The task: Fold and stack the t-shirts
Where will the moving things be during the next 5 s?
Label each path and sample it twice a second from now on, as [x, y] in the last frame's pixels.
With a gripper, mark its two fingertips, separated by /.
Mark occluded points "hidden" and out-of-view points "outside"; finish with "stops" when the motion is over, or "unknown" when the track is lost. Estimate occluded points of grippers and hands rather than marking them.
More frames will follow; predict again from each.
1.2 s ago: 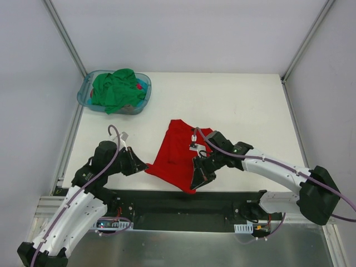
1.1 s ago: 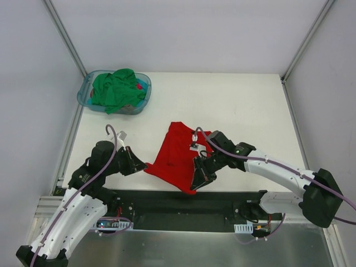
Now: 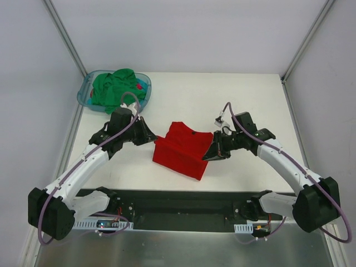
red t-shirt: [183, 150] [184, 149] [186, 148] [188, 148] [189, 148] [190, 147] [193, 148] [194, 151] stops
robot's left gripper: [156, 137]/[156, 137] [162, 127]/[163, 127] [168, 124]/[169, 124] [160, 122]/[176, 117] [165, 129]/[180, 125] [168, 135]/[183, 130] [174, 152]/[189, 148] [178, 146]/[193, 144] [176, 138]/[191, 134] [175, 136]/[190, 132] [154, 135]/[171, 132]
robot's right gripper: [203, 160]/[203, 160] [209, 148]/[209, 148] [211, 144]/[212, 144] [211, 135]/[223, 142] [197, 144]/[211, 147] [195, 138]/[210, 142] [198, 138]/[213, 141] [207, 137]/[223, 139] [223, 140]/[239, 145] [220, 148]/[237, 152] [213, 153]/[228, 156]

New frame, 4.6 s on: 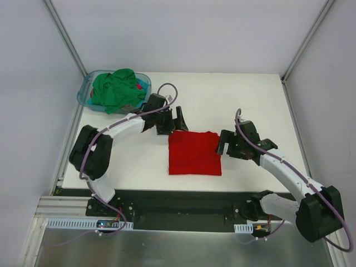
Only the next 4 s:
red t-shirt: [195, 153] [195, 153] [195, 153] [214, 143] [247, 134] [268, 132] [274, 132] stops
robot's left gripper: [172, 133]/[188, 129] [149, 144]/[166, 141] [145, 146]/[163, 143] [138, 145]/[157, 141] [128, 142]/[147, 137] [125, 141]/[144, 137] [124, 141]/[144, 136] [127, 142]/[146, 138] [135, 146]/[153, 142]
robot's right gripper: [216, 151]/[233, 155] [211, 152]/[224, 154] [212, 153]/[215, 154] [229, 142]/[229, 142] [267, 129]/[267, 129] [288, 131]/[288, 131] [288, 133]/[300, 131] [278, 111]/[298, 112] [235, 136]/[253, 138]

